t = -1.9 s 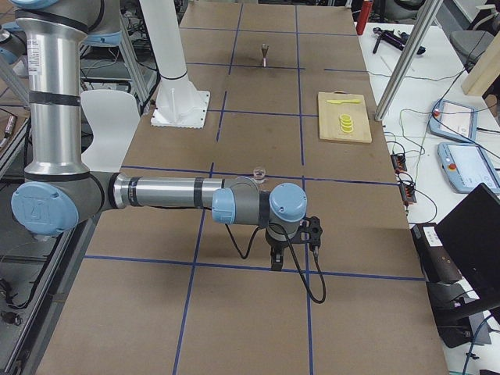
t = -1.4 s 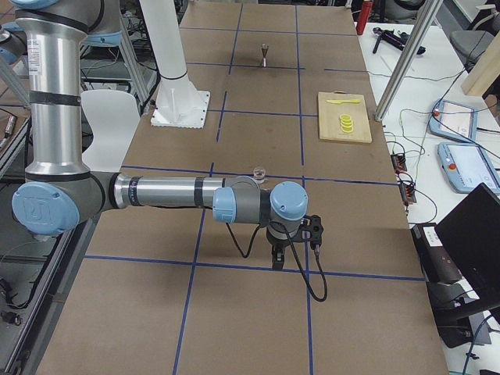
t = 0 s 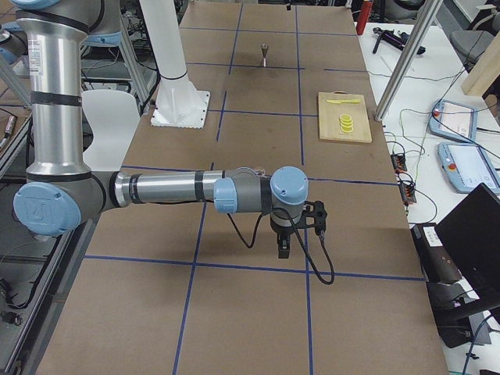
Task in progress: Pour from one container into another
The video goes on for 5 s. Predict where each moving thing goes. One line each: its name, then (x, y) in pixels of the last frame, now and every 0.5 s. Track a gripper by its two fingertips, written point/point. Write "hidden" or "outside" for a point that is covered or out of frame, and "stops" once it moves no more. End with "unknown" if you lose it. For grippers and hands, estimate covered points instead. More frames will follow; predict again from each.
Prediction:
robot's left gripper: (291, 6)/(288, 12) (265, 25)/(266, 31) (249, 41)/(251, 48) (244, 44)/(247, 52) (249, 48)/(251, 56) (256, 47)/(258, 54) (258, 47)/(260, 54) (258, 52)/(260, 58) (260, 53)/(261, 60) (261, 56)/(262, 63) (264, 55)/(266, 61)
robot's right gripper: (281, 225)/(282, 253) (284, 221)/(284, 249) (285, 218)/(287, 244) (285, 213)/(287, 240) (286, 210)/(287, 237) (282, 203)/(282, 229) (262, 186)/(259, 210) (256, 174)/(251, 195) (248, 161)/(244, 180) (243, 155)/(239, 174) (241, 154)/(237, 173)

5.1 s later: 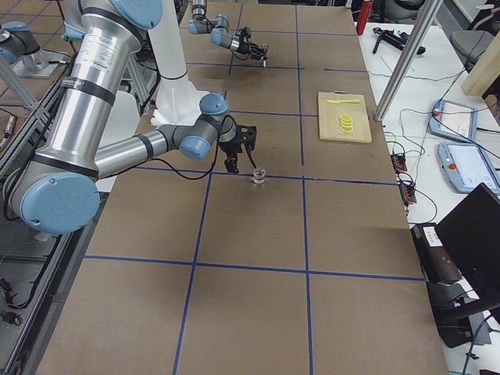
steel jigger: (265, 55) (265, 55) (265, 55) (265, 55) (266, 54) (267, 51) (268, 48) stops
robot's left gripper: (265, 55)/(266, 60) (266, 55)/(267, 60) (266, 57)/(268, 62) (268, 56)/(270, 60) (271, 57)/(271, 59) (275, 49)/(275, 50) stops
robot's right gripper: (241, 154)/(237, 172) (240, 154)/(237, 173) (240, 155)/(237, 174) (240, 156)/(236, 174) (240, 157)/(236, 175) (237, 157)/(235, 174) (242, 155)/(241, 171) (249, 157)/(248, 173) (251, 160)/(251, 176) (250, 166)/(251, 182) (251, 166)/(252, 182)

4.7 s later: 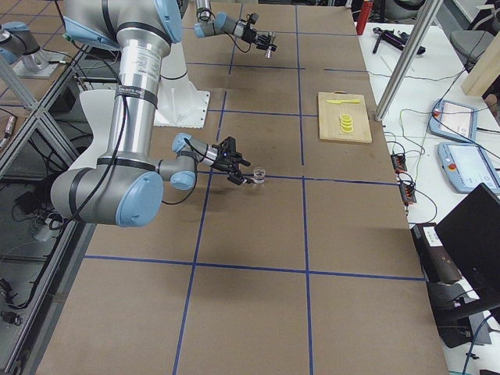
small clear glass cup: (259, 176) (259, 176) (259, 176) (259, 176) (259, 176) (259, 176) (259, 176) (259, 176) (259, 174) (259, 171) (261, 165)
robot's right gripper: (250, 166)/(252, 182) (251, 167)/(253, 183) (253, 170)/(255, 185) (258, 170)/(260, 185) (260, 173)/(262, 188) (263, 169)/(264, 184) (263, 170)/(265, 185) (263, 170)/(265, 185) (264, 171)/(265, 185) (265, 174)/(266, 182) (266, 165)/(267, 174)

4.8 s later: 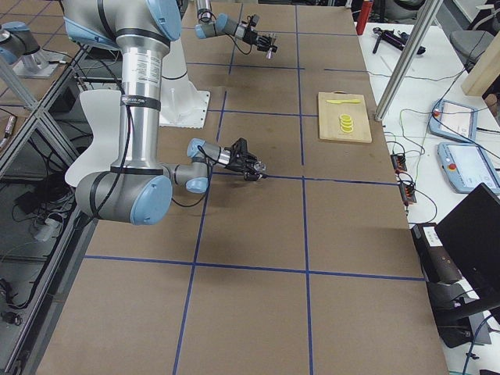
small clear glass cup: (259, 170) (263, 157) (267, 144) (270, 131) (273, 118) (276, 105) (278, 95) (280, 87) stops
steel jigger: (271, 46) (271, 53) (272, 60) (272, 68) (274, 75) (277, 82) (277, 86) (276, 87) stops
robot's left gripper: (276, 50)/(276, 52) (276, 55)/(276, 57) (277, 70)/(275, 72) (279, 77)/(277, 78) (284, 86)/(281, 87) (283, 92)/(280, 93) (282, 97)/(279, 98) (282, 98)/(279, 100) (281, 99)/(277, 100) stops
robot's right gripper: (266, 170)/(267, 178) (267, 155)/(268, 164) (271, 142)/(274, 150) (276, 126)/(280, 133) (278, 107)/(283, 113) (278, 104)/(284, 108) (280, 99)/(286, 102) (282, 91)/(288, 93) stops

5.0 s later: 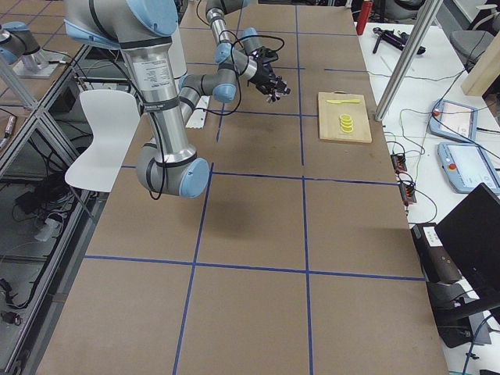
small clear glass cup: (281, 87) (281, 87) (281, 87) (282, 84) (284, 82) (284, 82) stops
robot's right gripper: (284, 91)/(290, 93) (283, 91)/(289, 93) (282, 93)/(289, 94) (284, 88)/(291, 88) (285, 88)/(292, 87) (287, 87)/(293, 85) (286, 87)/(292, 84) (286, 86)/(292, 83) (286, 83)/(292, 80) (286, 80)/(292, 78) (289, 78)/(295, 77)

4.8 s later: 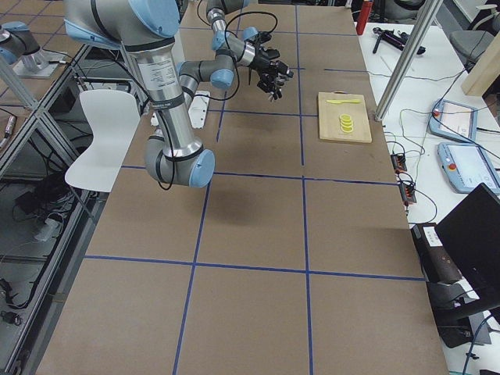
small clear glass cup: (284, 75) (285, 83) (286, 91) (284, 105) (280, 123) (276, 132) (274, 140) (271, 146) (269, 152) stops
steel jigger: (276, 87) (284, 76) (292, 66) (297, 56) (298, 46) (296, 43) (293, 41) (291, 42) (288, 45) (284, 47) (282, 50)
robot's left gripper: (280, 99)/(277, 100) (284, 94)/(281, 95) (296, 81)/(294, 83) (304, 61)/(303, 63) (305, 48)/(304, 50) (301, 44)/(301, 45) (299, 43)/(299, 45) (296, 44)/(296, 46) (294, 46)/(294, 48) (290, 50)/(291, 52) (286, 52)/(287, 54)
robot's right gripper: (288, 77)/(294, 76) (292, 78)/(296, 81) (293, 85)/(295, 90) (290, 104)/(292, 110) (285, 126)/(285, 133) (284, 136)/(282, 144) (281, 141)/(280, 149) (278, 149)/(277, 158) (276, 153)/(275, 162) stops

